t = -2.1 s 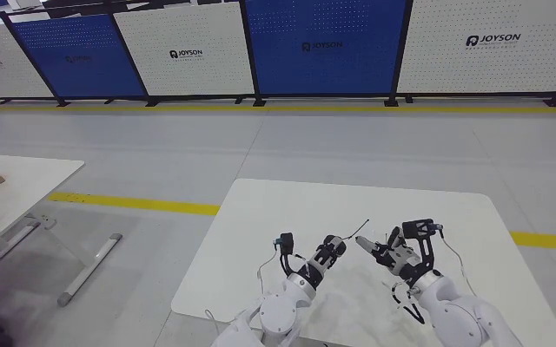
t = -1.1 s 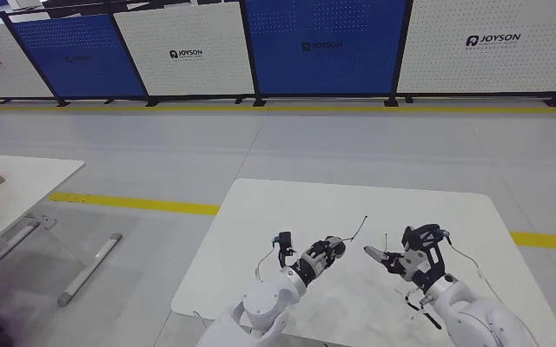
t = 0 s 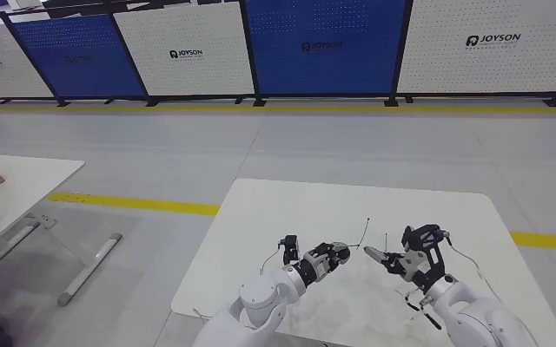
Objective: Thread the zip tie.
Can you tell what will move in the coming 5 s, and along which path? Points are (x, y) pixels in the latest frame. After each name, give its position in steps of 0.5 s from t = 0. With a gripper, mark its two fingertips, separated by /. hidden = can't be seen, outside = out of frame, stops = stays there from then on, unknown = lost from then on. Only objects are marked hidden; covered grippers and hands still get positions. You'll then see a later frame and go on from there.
robot's right gripper: (363, 249)/(403, 231) (365, 255)/(408, 230) (352, 262)/(390, 236) (353, 259)/(391, 234) (352, 258)/(390, 235) (353, 258)/(390, 236) (353, 250)/(369, 240) (350, 250)/(363, 241) (349, 253)/(361, 244) (350, 250)/(358, 244) (352, 248)/(358, 244)

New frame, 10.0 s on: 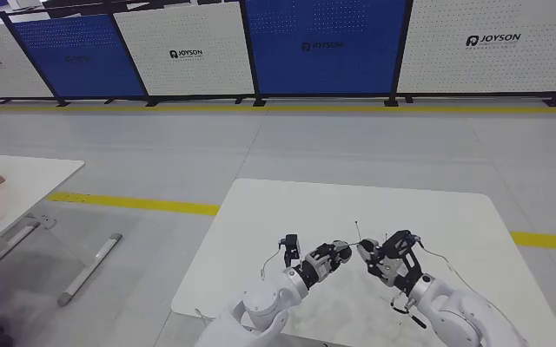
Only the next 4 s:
black zip tie: (359, 236) (358, 237) (357, 240) (355, 245) (354, 247) (354, 248) (354, 248) (353, 250) (352, 252)
robot's right gripper: (354, 246)/(359, 243) (354, 247)/(355, 247) (353, 249)/(353, 249) (352, 253)/(352, 253) (350, 256)/(350, 255) (350, 253)/(351, 253) (352, 256)/(384, 233) (359, 253)/(396, 230) (388, 240)/(422, 227)

